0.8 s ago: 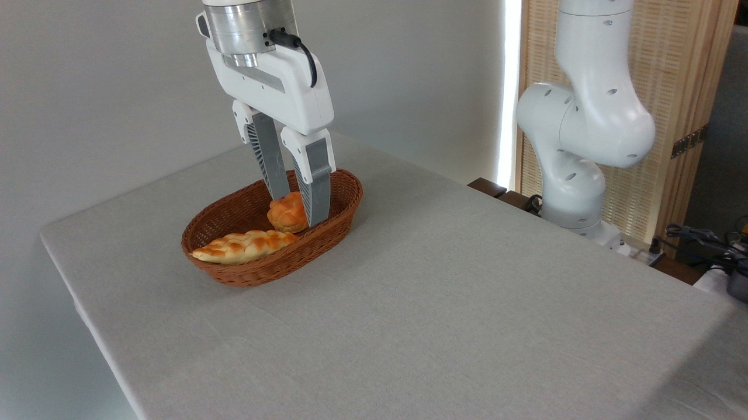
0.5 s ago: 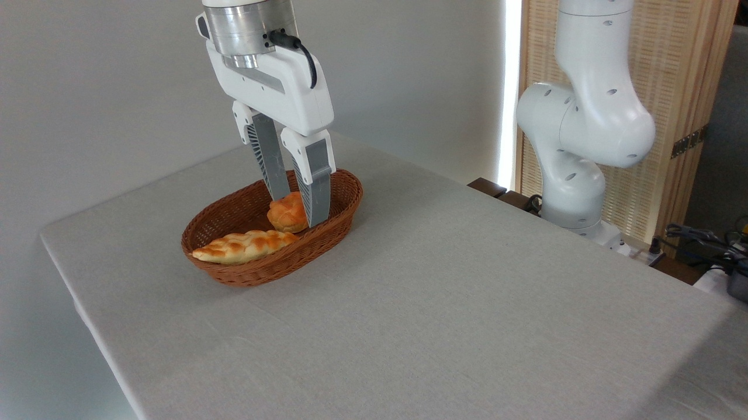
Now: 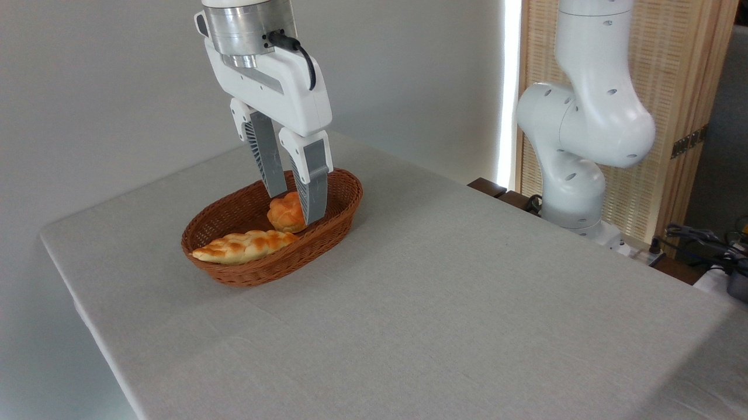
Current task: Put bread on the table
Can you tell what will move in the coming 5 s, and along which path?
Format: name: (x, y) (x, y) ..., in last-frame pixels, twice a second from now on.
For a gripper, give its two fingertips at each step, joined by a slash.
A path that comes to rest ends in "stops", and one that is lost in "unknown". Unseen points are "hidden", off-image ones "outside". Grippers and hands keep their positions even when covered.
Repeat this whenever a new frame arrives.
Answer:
braided bread loaf: (244, 247) (244, 247) (244, 247) (244, 247) (244, 247) (247, 246) (251, 247) (251, 246) (252, 240) (245, 226) (280, 250)
robot gripper: (277, 195)/(314, 222) (247, 177)/(281, 210) (233, 185)/(259, 219) (231, 205)/(249, 237) (234, 220)/(248, 251) (241, 230)/(250, 259) (245, 240)/(250, 258) (245, 240)/(250, 256) (244, 229)/(251, 244) (237, 215)/(248, 229) (268, 238)/(281, 254)

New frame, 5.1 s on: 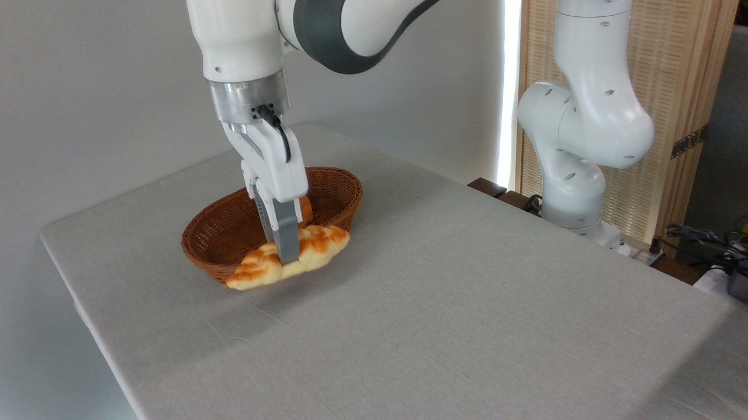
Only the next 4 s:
braided bread loaf: (289, 257) (292, 292) (296, 327) (297, 344) stops
robot gripper: (276, 245)/(290, 261) (279, 273)/(294, 292) (282, 300)/(299, 323) (275, 291)/(300, 323) (261, 233)/(294, 261) (254, 194)/(290, 222) (265, 202)/(302, 228) (273, 201)/(307, 228) (284, 203)/(319, 229)

